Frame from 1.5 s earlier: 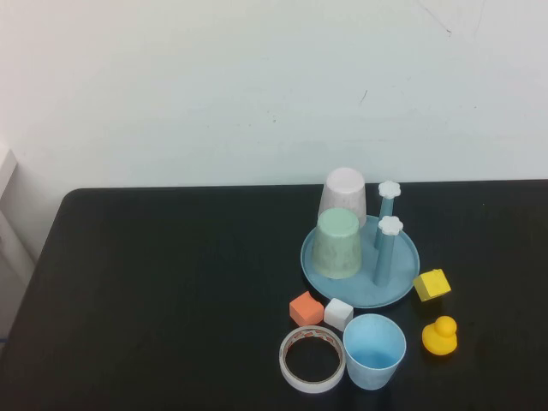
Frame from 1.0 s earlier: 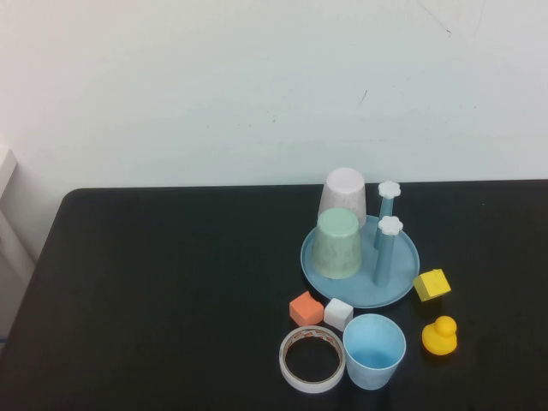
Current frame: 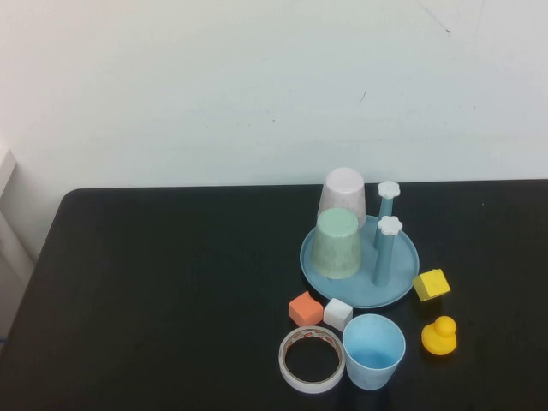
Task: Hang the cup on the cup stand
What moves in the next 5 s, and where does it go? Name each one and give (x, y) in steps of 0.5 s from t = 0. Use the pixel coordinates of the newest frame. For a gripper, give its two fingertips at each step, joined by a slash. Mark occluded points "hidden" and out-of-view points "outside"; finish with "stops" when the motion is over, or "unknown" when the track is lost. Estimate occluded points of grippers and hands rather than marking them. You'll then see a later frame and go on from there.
light blue plastic cup: (374, 351) (374, 351) (374, 351) (374, 351) (374, 351) (374, 351) (371, 345) (394, 289) (343, 247) (319, 223) (322, 230)
robot's left gripper: outside (27, 377)/(28, 377) (107, 283)/(107, 283) (273, 282)/(273, 282) (357, 312)/(372, 327) (342, 338)/(378, 354) (363, 346)/(364, 346) (385, 274)/(385, 275) (318, 207)/(319, 207) (287, 185)/(288, 185) (302, 195)/(303, 196)
robot's right gripper: outside outside outside outside outside outside outside outside (546, 400)/outside (449, 284)/(453, 315) (391, 255)/(397, 296)

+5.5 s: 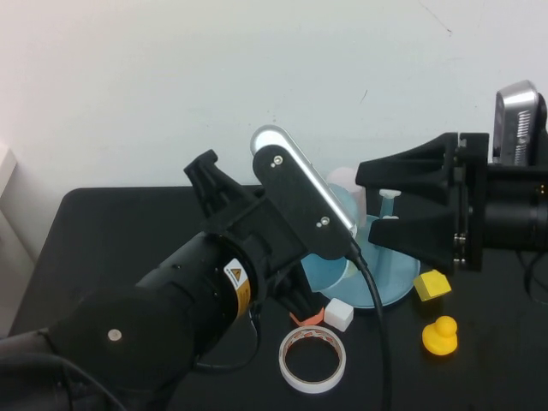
light blue plastic cup: (325, 237) (324, 236) (326, 241) (327, 246) (327, 233) (325, 209) (326, 188) (335, 181) (340, 181) (345, 187) (358, 178)
robot's left gripper: (298, 197)/(299, 197) (295, 194)/(295, 195) (300, 201)/(300, 202) (303, 206)/(304, 207) (305, 203)/(306, 204) (296, 185)/(298, 187) (245, 140)/(291, 172) (88, 290)/(89, 291) (1, 395)/(1, 395) outside outside
robot's right gripper: (359, 175)/(370, 228) (344, 193)/(357, 255) (330, 190)/(342, 254) (319, 199)/(333, 262) (309, 196)/(321, 248) (301, 162)/(314, 209) (311, 137)/(331, 173) (322, 134)/(340, 160) (323, 137)/(342, 162) (319, 167)/(339, 154) (329, 181)/(346, 135)

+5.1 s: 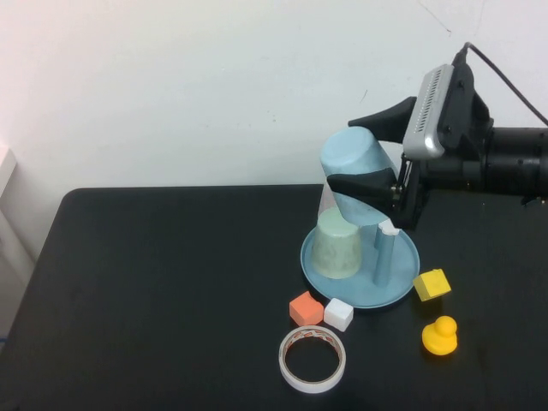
light blue plastic cup: (360, 176) (396, 163) (397, 161) (398, 160) (396, 173) (393, 190) (390, 204) stops
robot's right gripper: (331, 180)/(348, 134) (370, 165)/(388, 124) (354, 165)/(369, 127) (379, 154)/(397, 127) (373, 162)/(390, 136) (370, 161)/(390, 136) (432, 113)/(433, 111) outside outside outside outside

